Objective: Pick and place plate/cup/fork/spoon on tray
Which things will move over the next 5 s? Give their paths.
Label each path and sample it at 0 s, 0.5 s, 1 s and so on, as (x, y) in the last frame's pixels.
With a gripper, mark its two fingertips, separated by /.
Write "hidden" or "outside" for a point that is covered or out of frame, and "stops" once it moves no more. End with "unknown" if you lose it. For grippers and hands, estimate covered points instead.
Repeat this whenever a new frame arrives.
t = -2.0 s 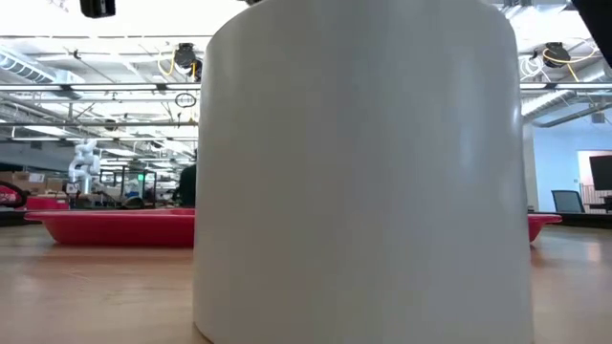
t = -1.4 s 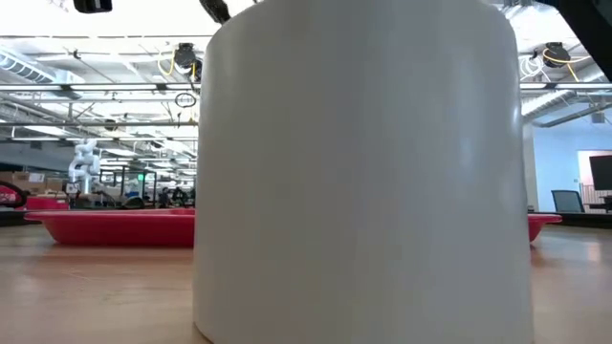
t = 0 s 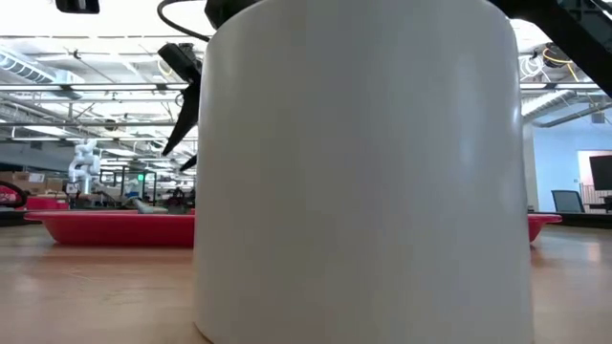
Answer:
robot's left gripper: outside outside outside outside outside (137, 10)/outside (136, 8)/outside (131, 1)/outside stops
robot's right gripper: (165, 149)/(178, 163) (155, 94)/(171, 119) (254, 27)/(271, 49) (420, 30)/(441, 42) (608, 46)/outside outside outside outside outside outside outside

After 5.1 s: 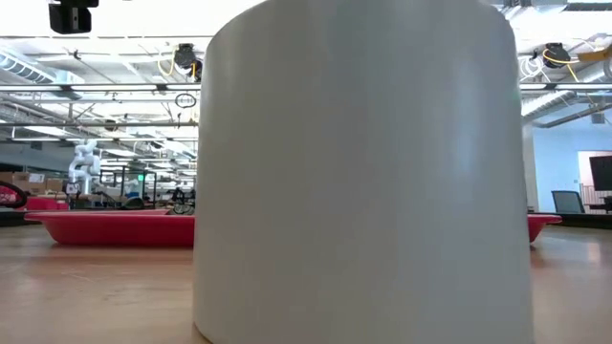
pink-handled utensil: hidden hidden hidden (568, 122) (548, 66) hidden hidden hidden hidden hidden hidden
robot's left gripper: (132, 0)/outside (132, 1)/outside (132, 1)/outside (132, 1)/outside (132, 1)/outside (132, 1)/outside (132, 3)/outside (127, 12)/outside (128, 21)/outside (141, 42)/(146, 19) (152, 31)/(158, 6)
robot's right gripper: outside outside outside (595, 166)/(595, 166) (481, 93)/(481, 93) (392, 56)/(392, 56) (328, 51)/(328, 51) (261, 64)/(261, 65) (252, 78)/(252, 78) (243, 71)/(243, 71) (225, 68)/(225, 68)

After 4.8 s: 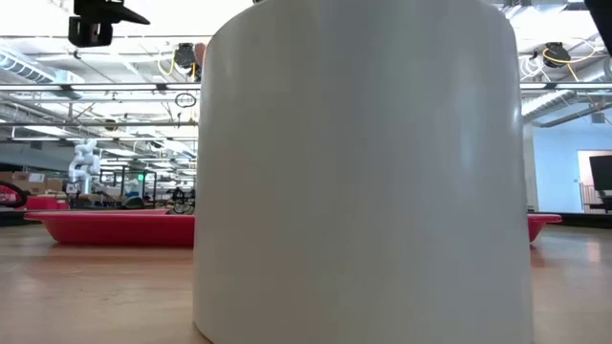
pink-handled utensil: (220, 69) hidden hidden hidden hidden hidden hidden (220, 102) (220, 97) stops
robot's left gripper: (150, 25)/outside (175, 46)/(184, 23) (211, 76)/(223, 55) (220, 79)/(233, 60) (228, 72)/(239, 52) (222, 78)/(234, 59) (210, 89)/(224, 72) (204, 96)/(218, 80) (225, 77)/(237, 60) (220, 94)/(236, 74) (221, 106)/(241, 83)
robot's right gripper: (223, 65)/(223, 65) (229, 73)/(229, 73) (228, 74)/(228, 74) (226, 73)/(226, 73) (226, 68)/(226, 68) (227, 69)/(227, 69) (229, 69)/(229, 69) (229, 70)/(229, 70) (231, 75)/(231, 75) (228, 67)/(228, 67) (227, 67)/(227, 67)

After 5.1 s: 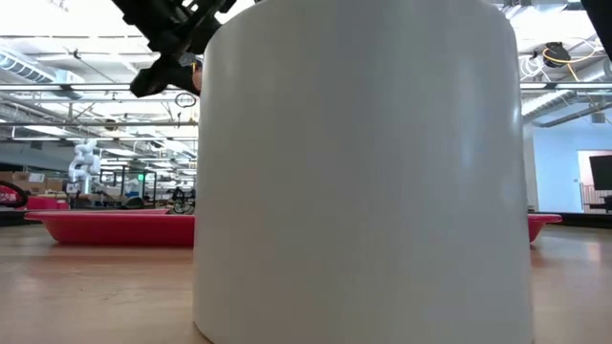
pink-handled utensil: (221, 94) (208, 93) (190, 84) (161, 84) (115, 120) (105, 142) (132, 178) (156, 211) stops
robot's left gripper: (219, 106)/(236, 88) (224, 98)/(228, 93) (208, 101)/(212, 97) (184, 95)/(186, 91) (140, 147)/(145, 142) (125, 161)/(136, 152) (120, 163)/(140, 148) (163, 136)/(179, 118) (132, 174)/(150, 160) (167, 140)/(180, 126) (227, 67)/(233, 47)
robot's right gripper: (228, 70)/(228, 70) (230, 77)/(230, 77) (232, 84)/(237, 93) (231, 62)/(237, 76) (231, 52)/(237, 67) (228, 47)/(235, 63) (223, 35)/(229, 52) (222, 33)/(228, 49) (220, 26)/(225, 43) (218, 22)/(224, 40) outside

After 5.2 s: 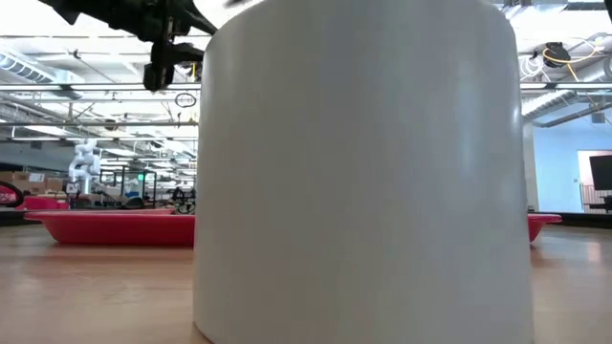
robot's left gripper: (223, 60)/(227, 40) (183, 85)/(185, 72) (191, 102)/(198, 92) (184, 144)/(190, 133) (170, 145)/(171, 135) (197, 166)/(195, 157) (196, 182)/(194, 174) (200, 182)/(197, 174) (184, 181)/(180, 173) (193, 185)/(189, 178) (193, 185)/(186, 180)
robot's right gripper: (224, 2)/(228, 19) (307, 89)/(318, 98) (321, 87)/(330, 97) (324, 68)/(331, 77) (309, 54)/(317, 65) (307, 52)/(315, 63) (308, 53)/(317, 64) (312, 54)/(321, 66) (325, 65)/(334, 75) (327, 61)/(337, 73) (335, 68)/(344, 78)

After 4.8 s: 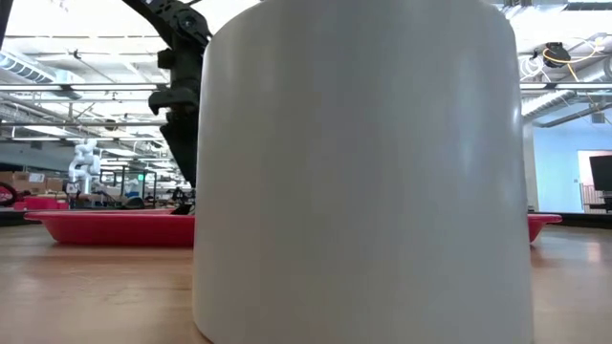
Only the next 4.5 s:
robot's left gripper: (195, 186)/(190, 180) (195, 185)/(186, 180) (188, 189)/(180, 183) (190, 190)/(182, 185) (180, 196)/(172, 192) (176, 196)/(168, 195) (201, 194)/(194, 191) (170, 217)/(162, 215) stops

